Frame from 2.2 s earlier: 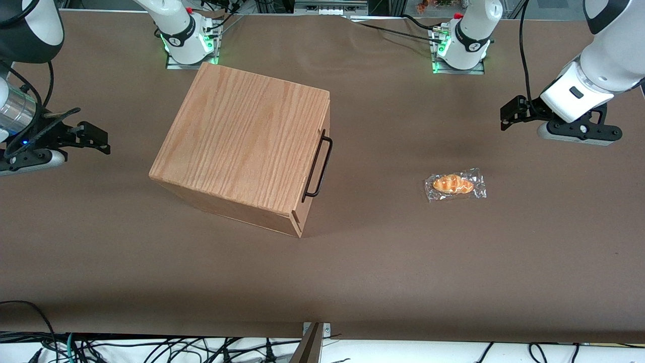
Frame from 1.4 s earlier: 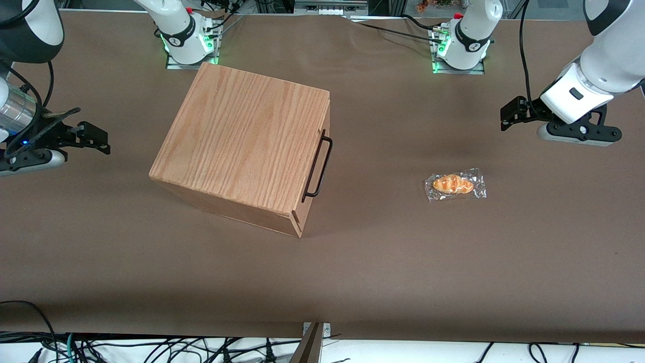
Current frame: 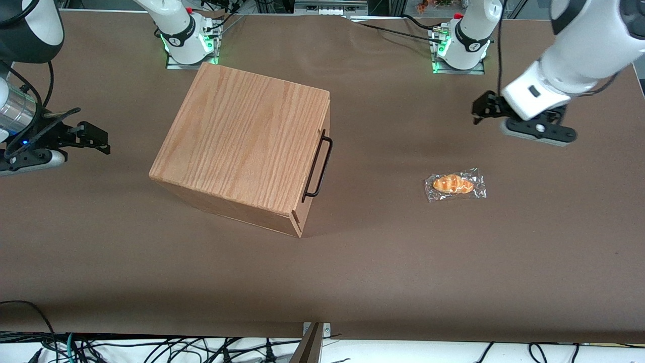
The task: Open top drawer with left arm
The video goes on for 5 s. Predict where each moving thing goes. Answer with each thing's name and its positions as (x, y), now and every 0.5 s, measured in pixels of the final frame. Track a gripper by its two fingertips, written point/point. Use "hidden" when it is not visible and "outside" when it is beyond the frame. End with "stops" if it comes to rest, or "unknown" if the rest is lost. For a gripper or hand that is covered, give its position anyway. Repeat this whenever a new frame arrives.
wooden top drawer with black handle: (274, 153) (274, 153) (274, 153) (274, 153) (274, 153) (274, 153) (278, 154) (284, 156) (296, 158) (309, 162) (312, 163)
gripper: (474, 117)/(511, 125) (399, 114)/(432, 130) (343, 145)/(372, 162) (330, 158)/(358, 173) (325, 157)/(352, 172) (324, 157)/(351, 172) (329, 160)/(356, 175) (333, 164)/(361, 179) (344, 172)/(371, 185) (358, 174)/(385, 188) (366, 174)/(393, 190)

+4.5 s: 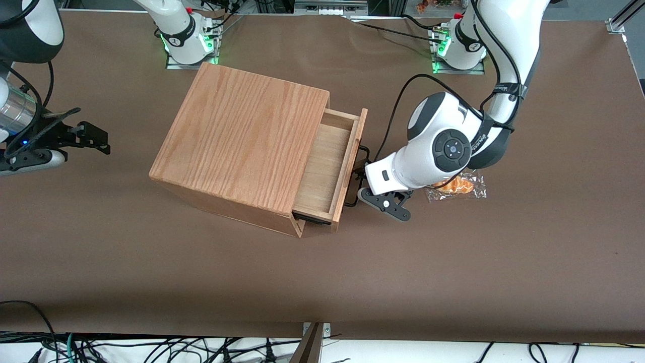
wooden top drawer with black handle: (309, 162) (312, 163) (315, 164) (317, 164) (317, 164) (317, 164) (320, 165) (326, 166) (337, 169) stops
gripper: (359, 174)/(386, 189) (366, 174)/(393, 190) (367, 173)/(393, 190) (367, 173)/(393, 190) (367, 172)/(393, 189) (367, 171)/(392, 189) (367, 171)/(392, 190) (379, 175)/(404, 194) (388, 176)/(412, 196) (384, 166)/(409, 185) (399, 154)/(425, 174)

